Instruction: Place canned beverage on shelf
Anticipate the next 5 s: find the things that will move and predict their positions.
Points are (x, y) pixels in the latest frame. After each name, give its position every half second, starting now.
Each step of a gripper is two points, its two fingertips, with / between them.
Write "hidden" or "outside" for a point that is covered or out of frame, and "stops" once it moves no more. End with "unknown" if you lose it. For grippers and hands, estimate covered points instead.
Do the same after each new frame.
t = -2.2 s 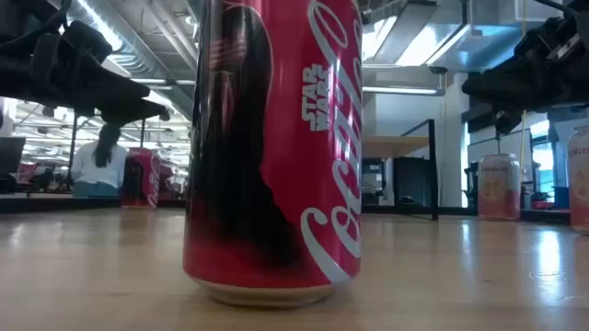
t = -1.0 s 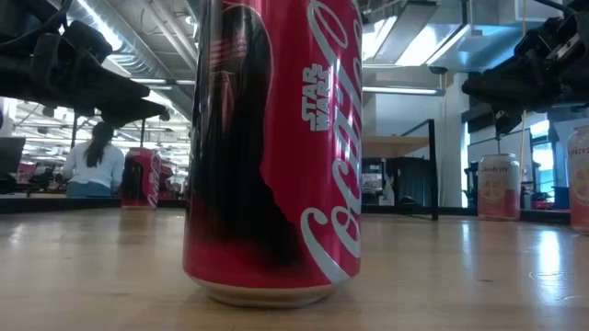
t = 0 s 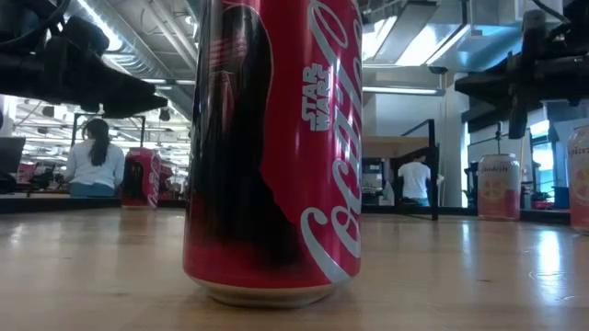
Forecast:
robot's left gripper: (167, 102)/(155, 90) (151, 24)/outside (173, 49)/(171, 19) (190, 48)/(190, 20) (190, 41)/(190, 11) stops
robot's right gripper: (455, 86)/(455, 88) (458, 83)/(459, 85) (437, 53)/(437, 55) (366, 11)/(367, 12) (321, 33)/(330, 45) (306, 67)/(322, 81) (293, 96)/(310, 111) (299, 134)/(317, 143) (300, 135)/(311, 141) (302, 40)/(310, 54) (348, 51)/(355, 57)

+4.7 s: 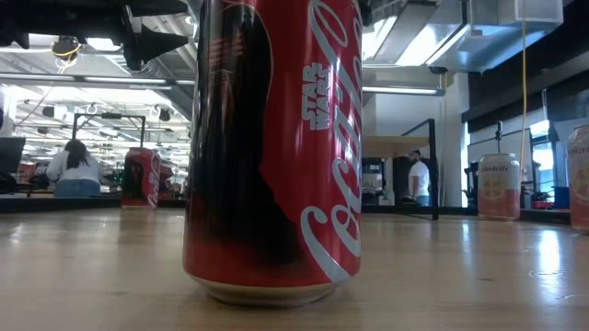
slim white Celsius can: hidden (366, 81) (382, 98) (381, 103) (381, 106) stops
robot's left gripper: (190, 41)/(190, 11) (190, 42)/(190, 13) (189, 44)/(191, 16) (188, 46)/(191, 18) (187, 47)/(191, 20) (187, 47)/(191, 20) (185, 45)/(191, 18) (204, 22)/outside outside outside outside
robot's right gripper: (319, 29)/(327, 41) (361, 69)/(369, 73) (371, 83)/(380, 88) (371, 96)/(380, 101) (371, 95)/(381, 101) (375, 80)/(386, 87) (371, 27)/(380, 39) outside outside outside outside

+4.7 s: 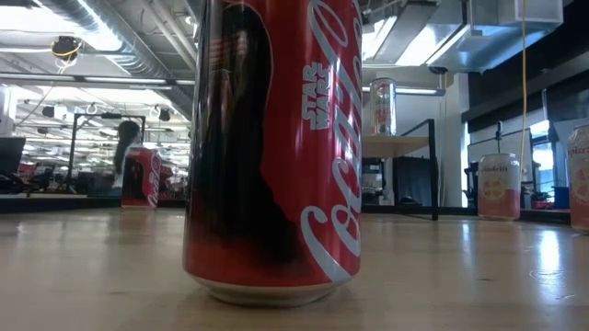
robot's left gripper: outside outside outside outside outside outside outside outside outside outside (282, 48)/(285, 16)
robot's right gripper: outside outside outside outside outside outside outside outside outside outside/(460, 18) (399, 54)/(395, 74)

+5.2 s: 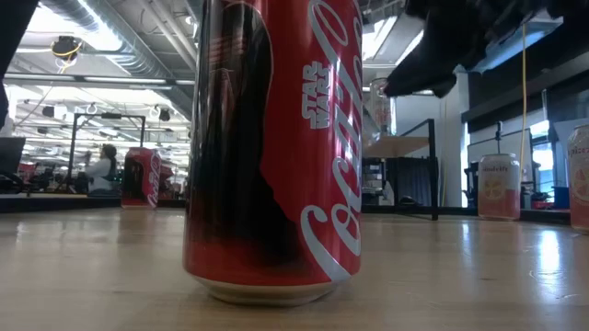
slim white Celsius can: (344, 103) (346, 109) (348, 115) hidden hidden hidden hidden hidden hidden hidden hidden
robot's left gripper: (295, 60)/(299, 29) (315, 55)/(322, 27) (336, 58)/(346, 31) (324, 105)/(334, 85) (328, 106)/(340, 84) (329, 105)/(346, 79) (304, 22)/outside (211, 19)/outside (204, 18)/outside (205, 14)/outside outside
robot's right gripper: (387, 89)/(385, 97) (370, 130)/(370, 130) (365, 153)/(365, 153) (401, 133)/(401, 133) (401, 130)/(401, 131) (399, 125)/(396, 133) (347, 35)/(349, 71) (318, 26)/(330, 70) (295, 100)/(310, 121) (292, 112)/(302, 125) (333, 26)/(339, 45)

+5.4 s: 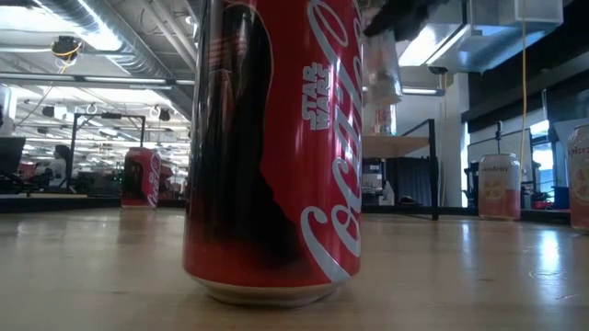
slim white Celsius can: (377, 57) (393, 80) (396, 94) stops
robot's right gripper: (367, 36)/(369, 47) (382, 65)/(381, 74) (388, 79)/(386, 88) (386, 80)/(384, 91) (393, 53)/(391, 68) outside outside outside outside outside outside

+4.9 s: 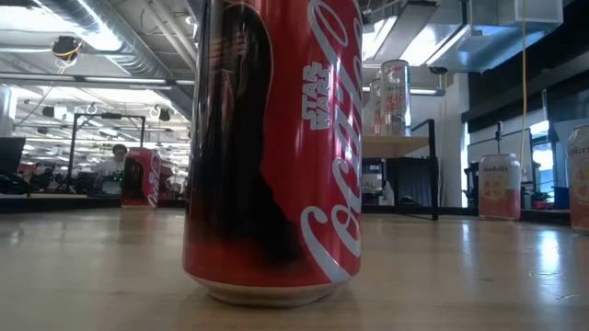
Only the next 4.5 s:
white Celsius Tropical Vibe can: hidden hidden hidden hidden hidden hidden (572, 69) (458, 97) (430, 140) (419, 154)
robot's left gripper: outside outside outside outside outside outside outside outside (220, 45)/(215, 6) (232, 64)/(232, 31)
robot's right gripper: outside outside outside outside outside outside outside (474, 41)/(463, 70) (435, 93)/(437, 111) (419, 104)/(424, 122)

